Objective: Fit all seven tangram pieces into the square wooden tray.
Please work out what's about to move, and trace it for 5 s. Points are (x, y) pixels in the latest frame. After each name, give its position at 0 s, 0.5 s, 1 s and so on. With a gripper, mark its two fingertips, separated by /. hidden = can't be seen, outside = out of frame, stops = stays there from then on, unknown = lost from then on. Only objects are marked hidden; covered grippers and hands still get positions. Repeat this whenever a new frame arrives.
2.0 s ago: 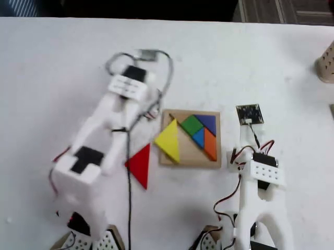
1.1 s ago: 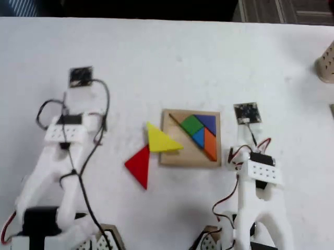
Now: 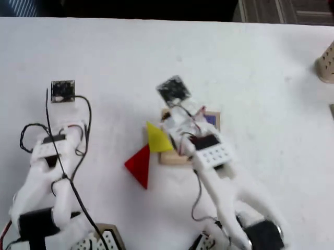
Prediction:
yellow triangle: (160, 141) hidden hidden (163, 143) (164, 142) (164, 143) (168, 143) (172, 145) (176, 146) (180, 147) (180, 147)
square wooden tray: (191, 139) (191, 139) (191, 139) (191, 139) (191, 139) (191, 139) (195, 140) (197, 141) (199, 141) stops
right gripper: (183, 120)/(178, 123) (152, 126)/(147, 130) (162, 122)/(157, 126) (172, 118)/(167, 121) (174, 111)/(170, 115) (163, 124)/(158, 127) (168, 124)/(163, 128) (177, 125)/(172, 129) (187, 127)/(182, 130) (195, 129)/(190, 132) (198, 132)/(193, 134)

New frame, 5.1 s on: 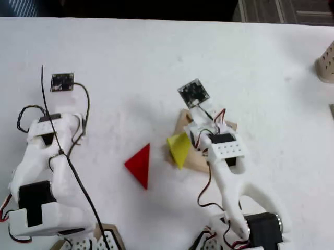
yellow triangle: (180, 147) (182, 154) (186, 162) (186, 162) (187, 161) (186, 158) (184, 157) (184, 157) hidden hidden (199, 144)
square wooden tray: (201, 142) (201, 142) (201, 142) (201, 142) (201, 142) (201, 142) (201, 142) (201, 142) (201, 142) (206, 140) (212, 136)
right gripper: (199, 132)/(194, 135) (190, 135)/(185, 139) (198, 141)/(193, 144) (207, 157)/(202, 160) (188, 166)/(184, 169) (187, 155)/(183, 158) (198, 141)/(193, 143) (210, 141)/(205, 143) (182, 162)/(177, 165) (186, 150)/(181, 153) (200, 133)/(195, 135)

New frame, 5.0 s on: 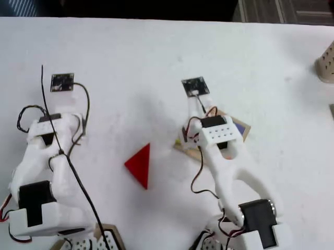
yellow triangle: (199, 144) (200, 145) (200, 146) (202, 149) (205, 153) (204, 152) (195, 152) (191, 152) stops
square wooden tray: (212, 136) (212, 136) (212, 136) (212, 138) (212, 139) (211, 139) (200, 138) (193, 137) stops
left gripper: (65, 122)/(70, 122) (65, 122)/(70, 122) (65, 122)/(70, 122) (65, 122)/(70, 122) (64, 122)/(70, 123) (62, 123)/(68, 124) (62, 124)/(67, 124) (62, 124)/(67, 124) (62, 124)/(67, 124) (78, 130)/(83, 131) (98, 139)/(103, 140)
right gripper: (200, 133)/(195, 135) (204, 132)/(199, 133) (207, 131)/(202, 132) (202, 134)/(196, 136) (202, 137)/(197, 138) (202, 128)/(197, 128) (185, 126)/(180, 126) (161, 136)/(156, 137) (143, 150)/(139, 153) (169, 154)/(164, 157) (205, 156)/(200, 158)

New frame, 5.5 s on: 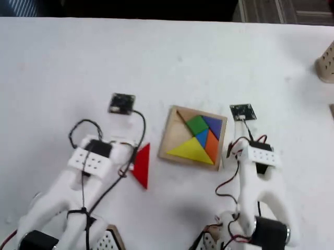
red triangle: (140, 166) (140, 166) (141, 166) (142, 168) (143, 170) (145, 172) (144, 171) (143, 168) (142, 166) hidden (127, 132)
left gripper: (118, 147)/(123, 148) (124, 154)/(129, 156) (124, 153)/(129, 155) (129, 155)/(134, 157) (137, 158)/(141, 161) (142, 160)/(146, 163) (146, 165)/(150, 169) (154, 174)/(157, 178) (162, 183)/(165, 187) (141, 156)/(145, 159) (114, 134)/(119, 136)

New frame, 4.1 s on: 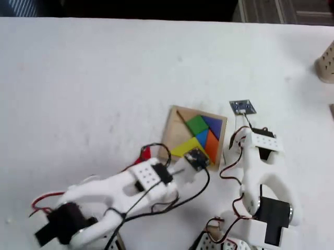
red triangle: (142, 166) hidden (127, 132) (127, 132) (127, 131) (128, 126) (130, 123) (131, 123) (134, 123) (137, 124) (137, 124)
left gripper: (163, 184)/(166, 189) (136, 149)/(140, 152) (109, 130)/(114, 132) (107, 138)/(112, 139) (108, 137)/(113, 138) (104, 118)/(109, 119) (113, 107)/(118, 108) (114, 107)/(119, 108) (118, 111)/(123, 111) (127, 106)/(132, 106) (123, 109)/(134, 110)

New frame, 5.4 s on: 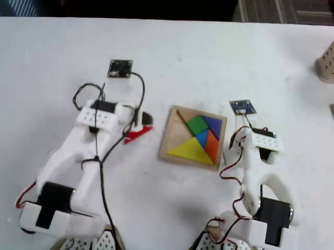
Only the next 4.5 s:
red triangle: (137, 124) (141, 125) (143, 125) (144, 124) (137, 122) (137, 117) (137, 114) (136, 113) (131, 117) (126, 121)
left gripper: (116, 118)/(150, 123) (129, 121)/(162, 131) (134, 121)/(168, 132) (133, 119)/(168, 127) (128, 118)/(153, 125) (128, 111)/(148, 118) (129, 107)/(146, 113) (130, 105)/(146, 111) (125, 108)/(141, 113) (119, 111)/(136, 116)

